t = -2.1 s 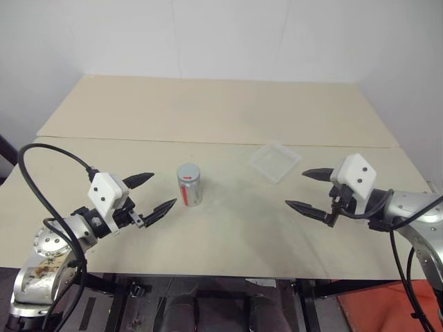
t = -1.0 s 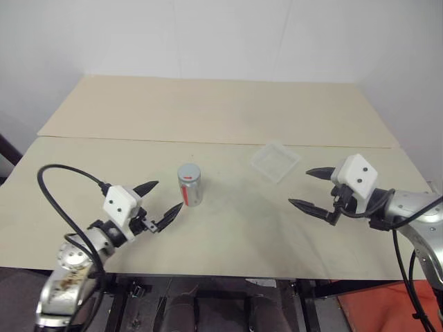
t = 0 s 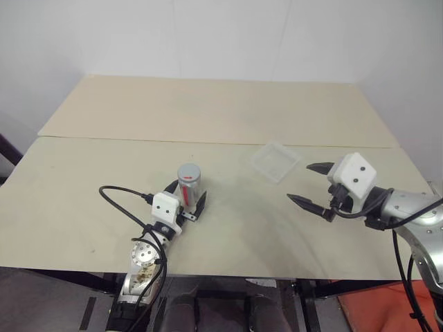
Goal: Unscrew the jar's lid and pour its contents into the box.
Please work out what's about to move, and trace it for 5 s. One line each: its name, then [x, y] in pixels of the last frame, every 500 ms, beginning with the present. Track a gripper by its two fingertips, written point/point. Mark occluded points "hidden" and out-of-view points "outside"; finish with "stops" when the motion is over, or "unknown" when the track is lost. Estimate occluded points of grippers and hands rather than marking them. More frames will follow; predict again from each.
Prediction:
silver jar with red stripe: [190, 187] [190, 186] [190, 183] [190, 181] [198, 179] [204, 178] [204, 177] [204, 177] [210, 184] [219, 184] [225, 182]
grey lid with red mark: [188, 173] [189, 171] [189, 168] [190, 166] [198, 163] [204, 162] [204, 161] [204, 160] [211, 169] [220, 170] [226, 170]
left gripper: [181, 178]/[206, 191] [181, 176]/[205, 187] [182, 176]/[204, 185] [183, 175]/[204, 183] [191, 173]/[210, 181] [196, 172]/[215, 182] [196, 171]/[215, 181] [197, 171]/[215, 181] [203, 177]/[221, 191] [212, 177]/[231, 193] [218, 175]/[236, 192]
right gripper: [306, 167]/[287, 194] [296, 163]/[276, 190] [282, 160]/[261, 185] [267, 158]/[246, 181] [246, 152]/[221, 174] [220, 146]/[194, 165] [210, 146]/[186, 165] [206, 146]/[187, 160] [206, 155]/[195, 177] [210, 156]/[206, 185] [219, 148]/[213, 181]

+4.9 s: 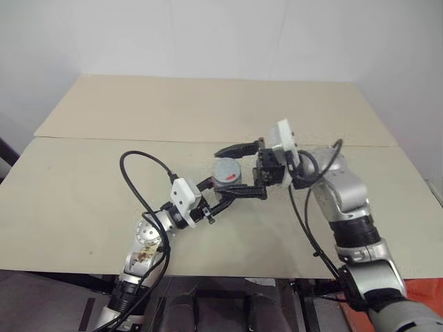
silver jar with red stripe: [226, 183] [222, 180] [220, 177] [219, 176] [221, 178] [229, 184] [230, 185] [230, 185] [232, 183] [228, 184] [223, 182]
grey lid with red mark: [227, 171] [223, 167] [220, 164] [219, 162] [222, 165] [230, 172] [232, 172] [230, 172] [233, 171] [229, 170] [224, 169]
left gripper: [219, 176]/[236, 194] [215, 174]/[235, 187] [212, 171]/[231, 186] [210, 170]/[229, 185] [213, 172]/[232, 187] [222, 177]/[242, 192] [224, 178]/[244, 194] [224, 178]/[242, 194] [226, 178]/[244, 193] [222, 177]/[240, 191] [217, 176]/[235, 190]
right gripper: [214, 155]/[214, 190] [230, 137]/[208, 163] [229, 141]/[203, 163] [225, 145]/[200, 162] [221, 151]/[206, 168] [220, 159]/[219, 183] [217, 163]/[225, 190] [229, 150]/[222, 186] [225, 138]/[204, 166] [233, 141]/[211, 168] [236, 142]/[216, 169]

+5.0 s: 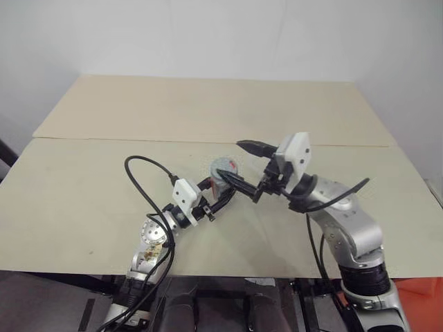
silver jar with red stripe: [223, 182] [225, 181] [224, 180] [221, 179] [222, 177] [220, 174] [217, 172] [217, 172] [221, 172] stops
grey lid with red mark: [224, 169] [226, 167] [226, 165] [223, 165] [224, 162] [222, 160] [220, 158] [219, 158] [223, 158] stops
left gripper: [217, 176]/[235, 190] [218, 174]/[235, 192] [217, 174]/[233, 189] [214, 172]/[231, 187] [215, 170]/[231, 188] [212, 169]/[230, 183] [210, 167]/[228, 178] [210, 166]/[230, 176] [213, 167]/[230, 184] stops
right gripper: [236, 142]/[216, 169] [221, 141]/[199, 165] [235, 147]/[214, 172] [241, 149]/[220, 176] [226, 138]/[204, 167] [235, 141]/[213, 168] [245, 144]/[223, 169] [251, 150]/[232, 178] [230, 145]/[210, 172] [224, 145]/[208, 165] [224, 146]/[209, 165]

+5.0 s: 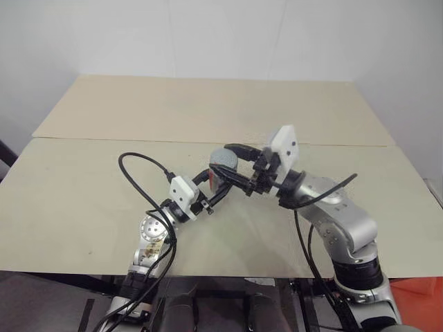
silver jar with red stripe: [221, 174] [223, 176] [225, 179] [231, 184] [230, 175] [236, 156] [248, 145] [263, 140] [278, 135] [266, 127] [255, 129]
grey lid with red mark: [224, 160] [227, 161] [228, 161] [253, 164] [293, 185] [302, 211] [305, 213] stops
left gripper: [215, 167]/[232, 184] [216, 168]/[234, 183] [219, 170]/[237, 184] [224, 178]/[242, 192] [222, 169]/[240, 181] [230, 151]/[245, 164] [242, 140]/[256, 151] [257, 137]/[272, 140] [273, 135]/[289, 129] [259, 118]/[273, 131] [245, 119]/[262, 134]
right gripper: [224, 146]/[209, 165] [227, 147]/[212, 164] [228, 148]/[215, 164] [253, 151]/[239, 168] [296, 174]/[280, 186] [309, 192]/[288, 203] [317, 179]/[290, 190] [321, 178]/[291, 188] [325, 177]/[293, 185] [325, 176]/[292, 186] [322, 176]/[289, 186]

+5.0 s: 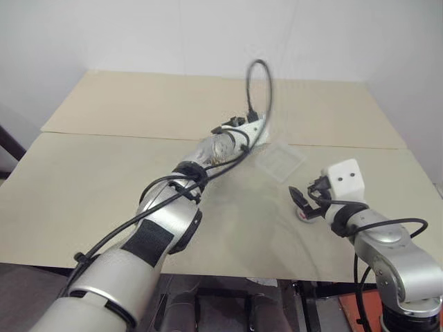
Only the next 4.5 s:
silver jar with red stripe: [255, 129] [275, 127] [277, 122] [258, 125] [230, 138] [216, 148] [213, 154] [210, 159] stops
left gripper: [245, 119]/[262, 134] [270, 129]/[284, 120] [272, 127]/[284, 113] [254, 130]/[262, 118] [222, 139]/[238, 138] [205, 148]/[226, 152] [202, 154]/[225, 162] [198, 160]/[224, 172] [176, 178]/[197, 198] [159, 193]/[174, 223]
right gripper: [322, 176]/[289, 186] [320, 190]/[288, 197] [323, 193]/[291, 200] [319, 188]/[287, 196] [310, 182]/[279, 191] [304, 179]/[273, 189] [300, 179]/[270, 189] [296, 179]/[267, 190] [303, 186]/[280, 205] [313, 195]/[299, 223]

